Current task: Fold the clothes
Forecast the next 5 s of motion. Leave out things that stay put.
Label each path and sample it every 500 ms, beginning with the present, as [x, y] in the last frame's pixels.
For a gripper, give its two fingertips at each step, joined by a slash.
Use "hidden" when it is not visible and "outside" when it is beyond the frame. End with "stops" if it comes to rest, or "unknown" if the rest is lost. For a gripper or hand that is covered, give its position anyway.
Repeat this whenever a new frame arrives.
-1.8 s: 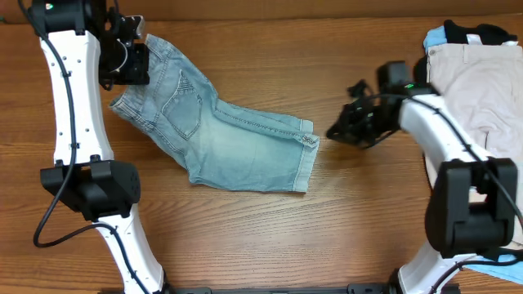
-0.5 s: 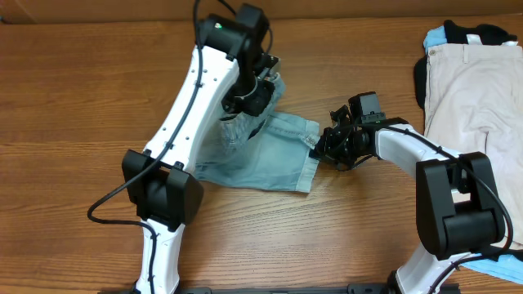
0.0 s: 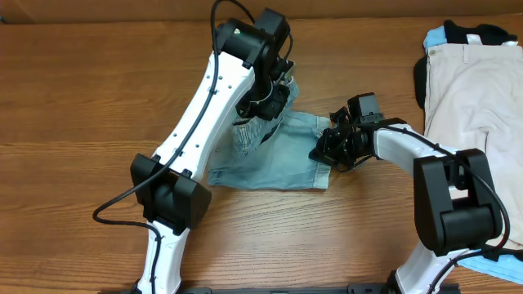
light blue denim shorts: [269, 145] [249, 121] [237, 114] [243, 120] [252, 127] [268, 139] [271, 143] [268, 139] [264, 135] [200, 115] [135, 95]
robot's left gripper: [268, 115]/[269, 115] [204, 66]/[205, 66] [187, 62]/[188, 62] [189, 63]/[190, 63] [240, 85]/[241, 85] [287, 111]/[290, 111] [273, 117]/[313, 123] [290, 124]/[323, 146] [293, 146]/[317, 173] [242, 124]/[271, 142] [166, 85]/[199, 92]
robot's right gripper: [311, 156]/[311, 156] [309, 152]/[309, 152] [307, 137]/[307, 137] [311, 139]/[311, 139] [312, 140]/[312, 140] [312, 141]/[312, 141] [346, 124]/[355, 132] [402, 111]/[418, 130] [404, 117]/[422, 136] [405, 117]/[425, 137] [406, 118]/[426, 138]

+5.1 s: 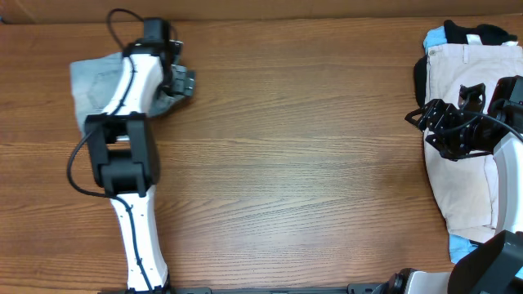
light blue denim shorts: [123, 91] [114, 89] [107, 87] [105, 83] [103, 79] [95, 71] [86, 63] [87, 64] [90, 65] [100, 65] [106, 65]
robot's left gripper: [151, 83]/[185, 87] [99, 79]/[138, 70] [72, 106]/[109, 87] [74, 134]/[109, 114] [78, 126]/[110, 109] [60, 108]/[95, 95] [61, 89]/[98, 80] [79, 63]/[116, 54] [97, 73]/[130, 64] [116, 66]/[151, 66] [118, 59]/[153, 66]

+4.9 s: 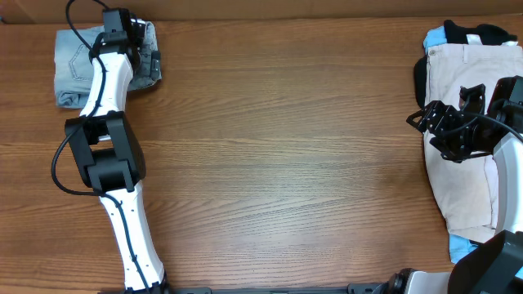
robot's left gripper: [118, 60]/[153, 66] [116, 66]/[151, 70] [81, 88]/[117, 75] [86, 96]/[121, 84] [87, 91]/[121, 80] [87, 90]/[121, 79] [64, 72]/[104, 59] [56, 45]/[104, 31] [19, 59]/[85, 44] [57, 162]/[118, 146] [120, 199]/[165, 186]
robot's right gripper: [407, 120]/[430, 140] [407, 120]/[430, 140] [407, 121]/[430, 140] [407, 121]/[431, 140] [407, 121]/[430, 140] [408, 117]/[433, 136] [425, 87]/[457, 108] [451, 89]/[498, 103] [451, 129]/[506, 139] stops

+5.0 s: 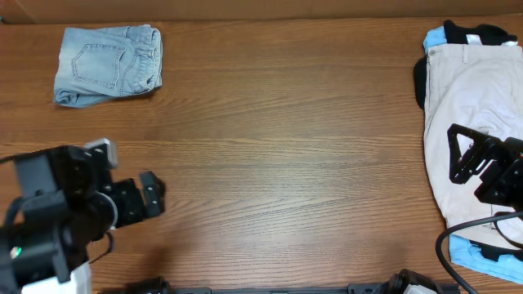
robot's left gripper: [120, 199]/[165, 186] [138, 191]/[179, 187] [154, 140]/[195, 161] [162, 156]/[205, 176] [152, 163]/[197, 174] [150, 168]/[194, 177] stops
robot's right gripper: [450, 129]/[505, 140] [451, 129]/[506, 140] [451, 129]/[506, 140] [451, 129]/[506, 140] [451, 129]/[506, 140] [451, 129]/[506, 140] [451, 129]/[506, 140] [450, 129]/[505, 141] [451, 127]/[506, 139] [384, 107]/[434, 90] [350, 165]/[391, 146]

